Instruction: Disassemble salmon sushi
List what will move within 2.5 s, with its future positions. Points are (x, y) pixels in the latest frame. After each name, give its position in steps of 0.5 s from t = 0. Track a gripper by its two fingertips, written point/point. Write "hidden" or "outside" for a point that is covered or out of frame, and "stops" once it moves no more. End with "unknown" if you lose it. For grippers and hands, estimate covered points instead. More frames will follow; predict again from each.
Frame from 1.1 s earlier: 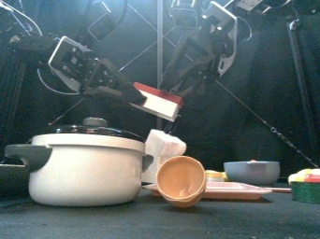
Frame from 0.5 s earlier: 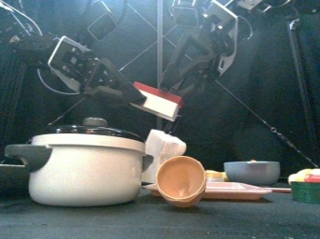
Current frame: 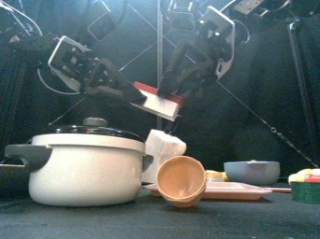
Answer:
red salmon sushi topping: (158, 94) (158, 97) (159, 98) (161, 101) (168, 104) (174, 106)
white sushi rice block: (155, 105) (154, 108) (154, 109) (153, 111) (147, 115) (142, 118)
left gripper: (146, 98)/(145, 103) (147, 101)/(145, 106) (147, 102)/(145, 107) (146, 104)/(143, 109) (140, 109)/(138, 113) (135, 112)/(133, 117)
right gripper: (161, 97)/(172, 102) (163, 100)/(167, 101) (163, 102)/(167, 103) (166, 104)/(170, 105) (173, 106)/(177, 107) (179, 107)/(182, 108)

